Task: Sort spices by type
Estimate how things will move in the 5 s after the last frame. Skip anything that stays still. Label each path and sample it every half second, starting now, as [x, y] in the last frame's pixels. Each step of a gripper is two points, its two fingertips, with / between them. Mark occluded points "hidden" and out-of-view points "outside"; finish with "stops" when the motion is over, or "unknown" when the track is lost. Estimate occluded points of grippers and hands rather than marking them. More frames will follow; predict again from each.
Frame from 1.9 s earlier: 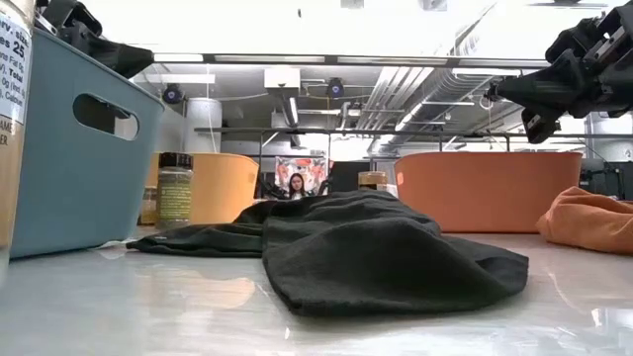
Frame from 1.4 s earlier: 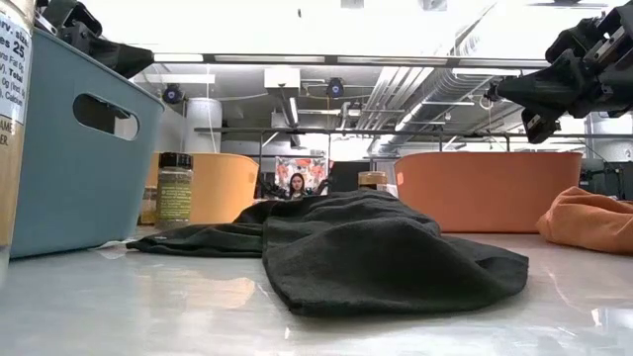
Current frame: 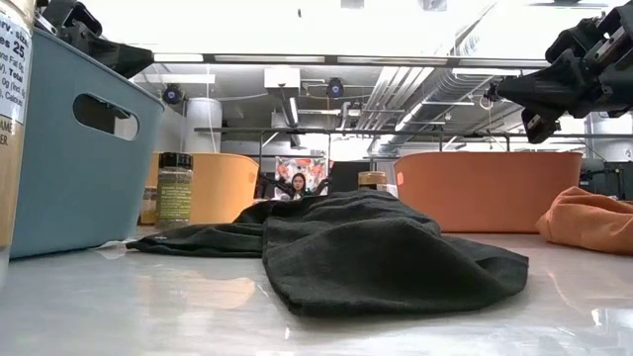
robot's right gripper: [498, 94]/[498, 94] [498, 94]/[498, 94] [500, 9]/[500, 9] outside outside outside outside outside outside outside outside

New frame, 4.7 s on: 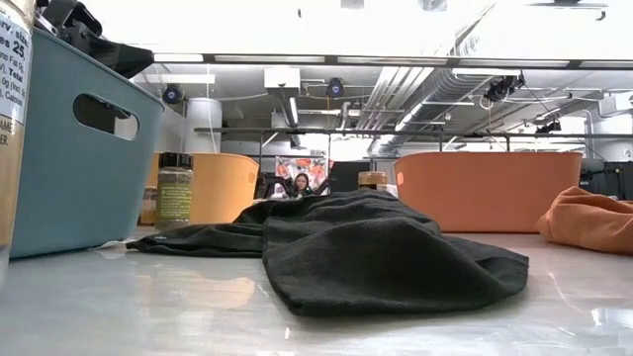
brown spice jar with tan lid: hidden hidden [596, 38] [395, 70] [463, 117] [507, 164] hidden hidden hidden hidden hidden
robot's right gripper: outside outside outside [394, 59]/[416, 61] [461, 107]/[486, 107] [508, 153]/[537, 151] [494, 182]/[523, 179] [492, 184]/[524, 181] [492, 184]/[524, 181] [492, 185]/[529, 180] [487, 172]/[524, 170]

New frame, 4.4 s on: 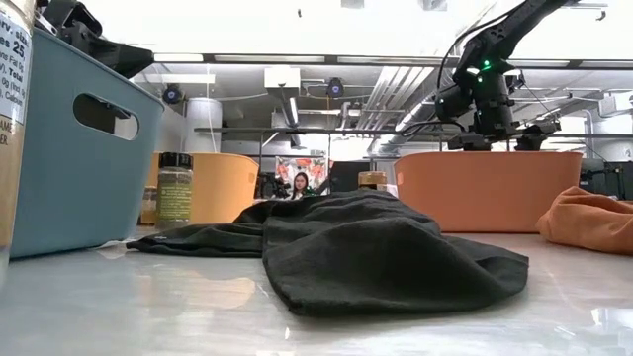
tan-lidded spice jar with brown and white label: [373, 201] [373, 201] [373, 201] [373, 201] [374, 201] [374, 201] [375, 201] [397, 170] [418, 139] [440, 108] [448, 141]
robot's right gripper: [492, 185]/[529, 180] [491, 180]/[528, 177] [439, 118]/[473, 123] [351, 128]/[378, 144] [353, 159]/[381, 161] [359, 171]/[387, 173] [362, 185]/[391, 185] [362, 187]/[387, 187] [366, 154]/[387, 155] [428, 98]/[448, 96] [434, 133]/[461, 132]

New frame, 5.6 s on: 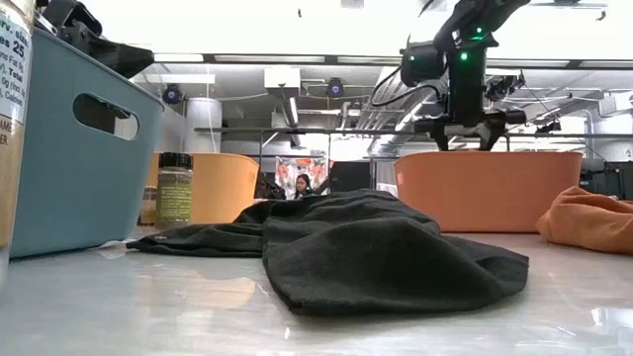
robot's right gripper: [447, 166]/[479, 164] [448, 168]/[482, 166] [441, 158]/[473, 155] [472, 158]/[474, 157] [486, 183]/[486, 183] [486, 181]/[486, 181] [478, 176]/[478, 176] [369, 50]/[369, 51] outside outside outside

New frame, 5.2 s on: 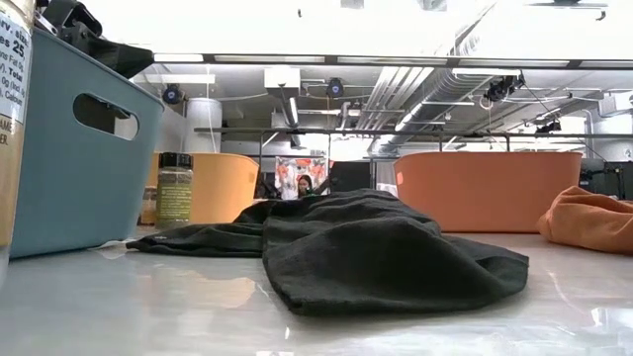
beige spice jar with white nutrition label: [10, 136] [10, 136] [10, 136] [8, 133] [10, 110] [97, 85] [295, 86] [398, 45] [486, 81] [510, 148] [507, 168]
robot's right gripper: outside outside outside outside outside outside/[83, 8] [292, 41]/[282, 71] [380, 14]/[390, 23] [483, 67]/[513, 70] [491, 129]/[524, 131] [484, 157]/[519, 156]

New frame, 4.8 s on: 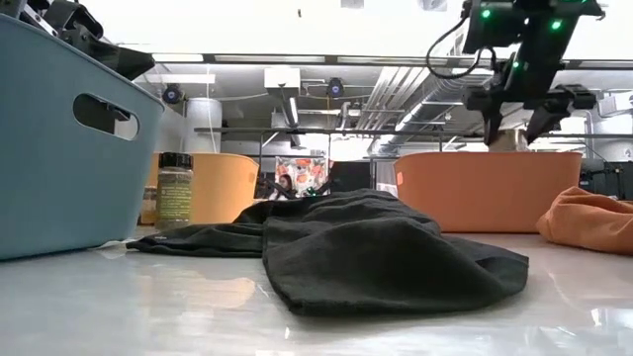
robot's left gripper: [153, 63]/[153, 63] [154, 63]/[154, 63] [154, 63]/[153, 63] [153, 63]/[153, 63] [153, 63]/[153, 63] [154, 63]/[154, 63] [154, 63]/[154, 63] [152, 35]/[152, 35] [152, 2]/[152, 2] [151, 90]/[155, 68] [180, 142]/[179, 134]
robot's right gripper: [489, 146]/[523, 146] [481, 167]/[516, 165] [481, 169]/[517, 166] [486, 171]/[522, 167] [484, 172]/[523, 167] [482, 169]/[521, 163] [433, 94]/[467, 103] [382, 21]/[409, 52] [386, 9]/[415, 44] [403, 33]/[430, 56] [406, 36]/[432, 57]

